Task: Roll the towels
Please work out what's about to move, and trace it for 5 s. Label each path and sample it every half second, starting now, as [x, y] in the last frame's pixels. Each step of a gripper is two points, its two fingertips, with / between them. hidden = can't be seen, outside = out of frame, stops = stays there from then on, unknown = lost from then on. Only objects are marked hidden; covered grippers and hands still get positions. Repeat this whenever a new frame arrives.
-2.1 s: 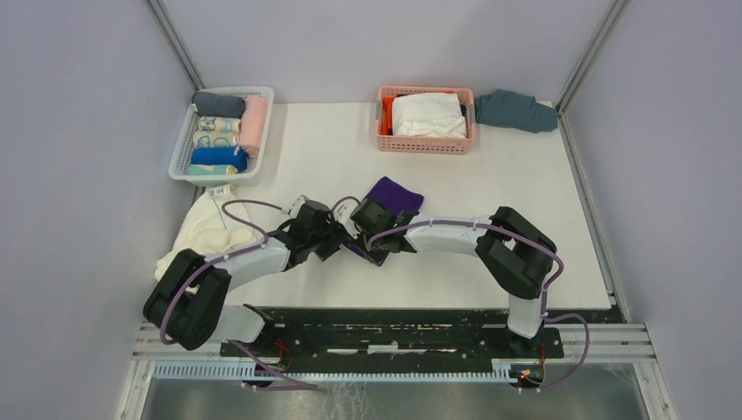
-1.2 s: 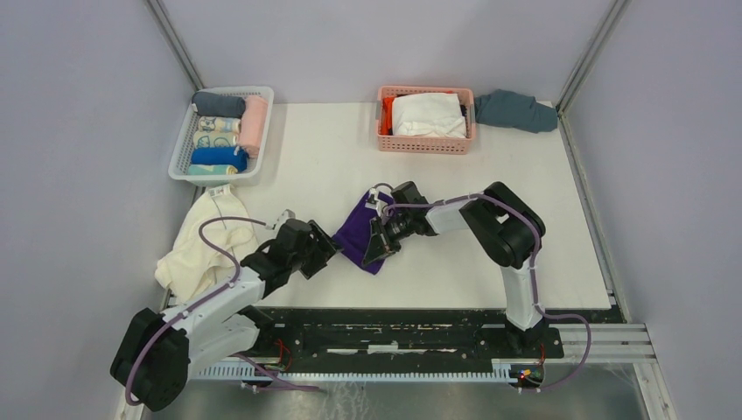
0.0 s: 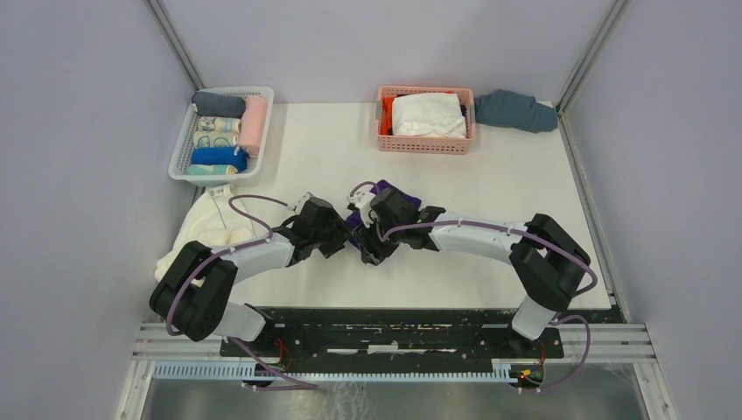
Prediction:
purple towel: [384, 219] [384, 218] [384, 218] [383, 216] [383, 213] [365, 233] [364, 229] [366, 228] stops
robot's left gripper: [343, 245]/[356, 233] [343, 244]/[356, 233] [344, 244]/[356, 233] [344, 243]/[357, 231] [339, 245]/[354, 231] [320, 258]/[338, 243] [321, 261]/[339, 245] [329, 242]/[342, 230] [335, 237]/[345, 229] stops
robot's right gripper: [363, 259]/[374, 247] [365, 256]/[370, 247] [369, 259]/[373, 252] [369, 256]/[376, 244] [371, 245]/[371, 245] [362, 263]/[362, 263] [365, 253]/[365, 253] [366, 251]/[366, 251] [368, 244]/[374, 242] [360, 258]/[370, 244] [364, 256]/[372, 243]

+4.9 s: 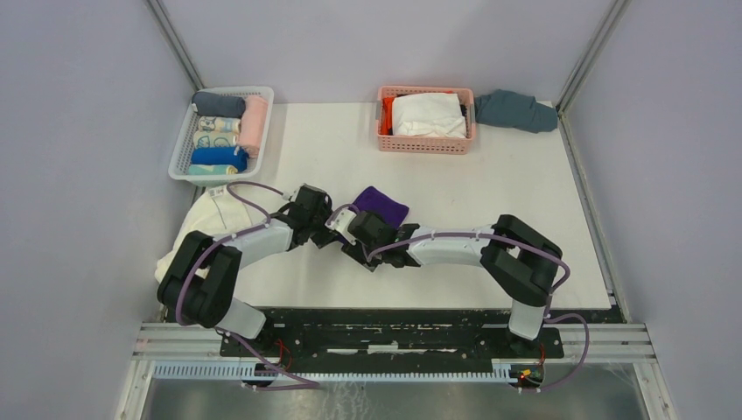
purple towel: [371, 224] [365, 230] [359, 235] [359, 237] [364, 234] [361, 233] [361, 231] [357, 233] [353, 238] [354, 239] [357, 234]
robot's left gripper: [335, 237]/[346, 229] [327, 241]/[344, 228] [310, 253]/[330, 237] [319, 252]/[338, 237] [327, 246]/[343, 233] [330, 241]/[345, 230] [330, 242]/[345, 229] [328, 243]/[346, 228] [321, 251]/[339, 233] [324, 252]/[341, 236] [334, 242]/[349, 228]
robot's right gripper: [364, 258]/[372, 244] [365, 253]/[365, 252] [361, 259]/[361, 259] [361, 260]/[361, 260] [361, 257]/[367, 256] [363, 255]/[374, 241] [361, 261]/[370, 246] [363, 253]/[367, 246] [358, 257]/[360, 255] [357, 257]/[359, 257] [364, 249]/[373, 247]

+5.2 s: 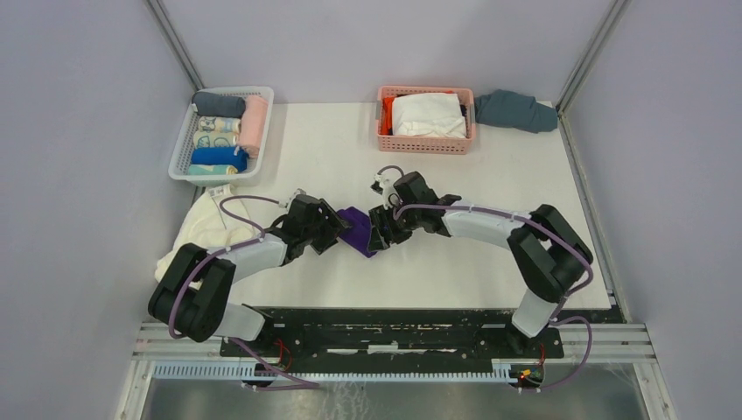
purple towel: [358, 232] [358, 234] [354, 236] [346, 239] [341, 242] [339, 240] [341, 238] [341, 228] [322, 195] [256, 125] [221, 116]
robot's left gripper: [335, 240]/[350, 226] [335, 240]/[350, 226] [335, 239]/[351, 223] [326, 251]/[342, 233] [330, 256]/[344, 237] [334, 250]/[345, 232] [339, 244]/[345, 231] [343, 236]/[348, 227] [319, 199]/[324, 189] [243, 118]/[244, 107] [218, 117]/[218, 107]
robot's right gripper: [368, 249]/[381, 243] [361, 254]/[374, 235] [364, 246]/[369, 238] [358, 254]/[362, 251] [350, 256]/[353, 256] [349, 256]/[352, 257] [350, 256]/[352, 258] [353, 249]/[362, 251] [380, 235]/[401, 225] [401, 235]/[426, 225] [401, 234]/[425, 223]

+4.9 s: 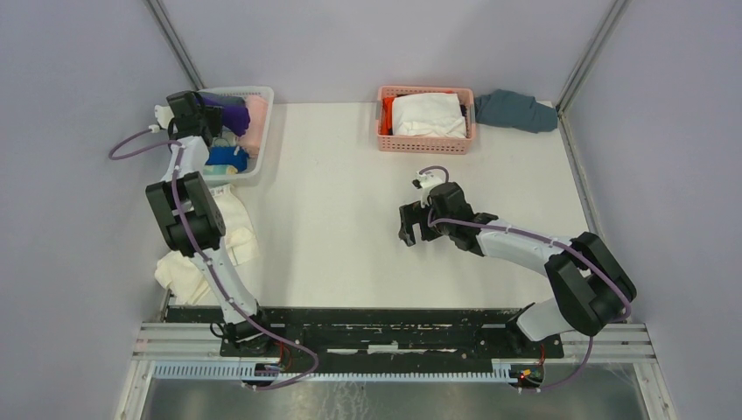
cream towel: [209, 244] [209, 244] [209, 244] [209, 244] [209, 244] [209, 244] [211, 241] [256, 231] [344, 213] [369, 202] [370, 201]
robot's left gripper: [222, 119]/[222, 108] [214, 119]/[214, 109] [213, 135]/[214, 122] [214, 139]/[216, 117] [213, 140]/[215, 113] [193, 182]/[206, 153] [215, 248]/[228, 222] [247, 239]/[262, 219] [370, 219]/[394, 208] [351, 226]/[376, 215] [325, 240]/[343, 229]
robot's right gripper: [401, 234]/[425, 223] [401, 236]/[426, 225] [402, 238]/[426, 227] [402, 238]/[426, 226] [402, 237]/[426, 225] [401, 233]/[425, 222] [404, 229]/[429, 217] [406, 224]/[432, 214] [419, 217]/[448, 210] [425, 221]/[452, 213] [423, 237]/[447, 229]

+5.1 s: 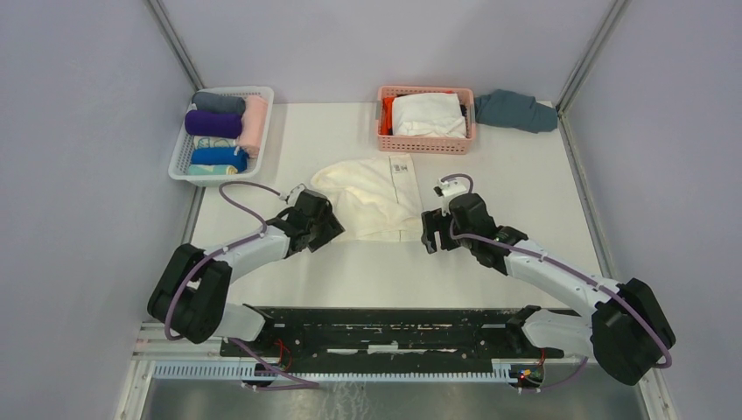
cream towel: [370, 201] [370, 200] [370, 200] [370, 200] [369, 199] [350, 209] [330, 217] [347, 227] [365, 242] stops
robot's left gripper: [327, 239]/[343, 229] [333, 239]/[345, 231] [341, 230]/[351, 223] [336, 238]/[345, 232] [334, 220]/[334, 220] [261, 171]/[261, 171] [248, 188]/[248, 188] [250, 189]/[250, 189] [253, 189]/[253, 189] [268, 192]/[268, 192] [271, 192]/[271, 192]
robot's right gripper: [423, 238]/[446, 229] [422, 237]/[445, 228] [422, 236]/[445, 227] [421, 237]/[445, 228] [421, 237]/[445, 228] [408, 219]/[431, 209] [394, 223]/[408, 218] [427, 236]/[427, 236] [475, 270]/[475, 270] [439, 213]/[456, 210] [416, 191]/[426, 186]

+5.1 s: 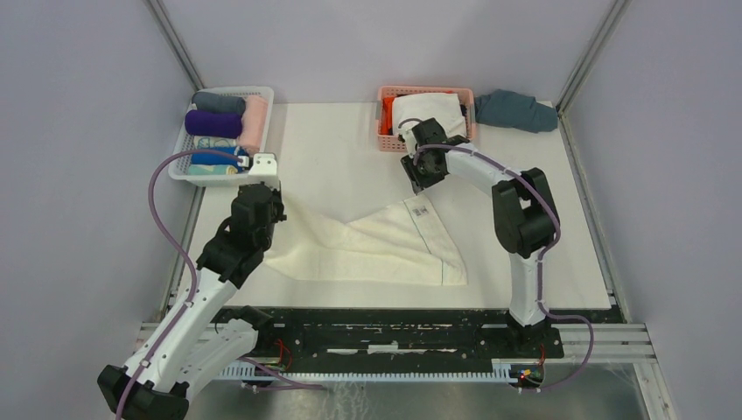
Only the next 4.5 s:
cream towel: [361, 244] [361, 244] [363, 241] [369, 216] [375, 176] [384, 227] [397, 253] [396, 215] [394, 210] [396, 221]
robot's left gripper: [271, 192]/[271, 192] [271, 192]/[271, 192] [271, 192]/[271, 192] [266, 184]/[266, 184] [238, 148]/[238, 148] [222, 178]/[222, 178] [292, 210]/[292, 210] [294, 173]/[294, 173] [292, 167]/[292, 167] [288, 188]/[288, 188]
robot's right gripper: [415, 190]/[425, 185] [416, 198]/[424, 193] [421, 194]/[421, 194] [466, 171]/[466, 171] [517, 139]/[517, 139] [548, 167]/[548, 167] [489, 184]/[489, 184] [490, 161]/[490, 161] [491, 161]/[491, 161] [500, 181]/[500, 181]

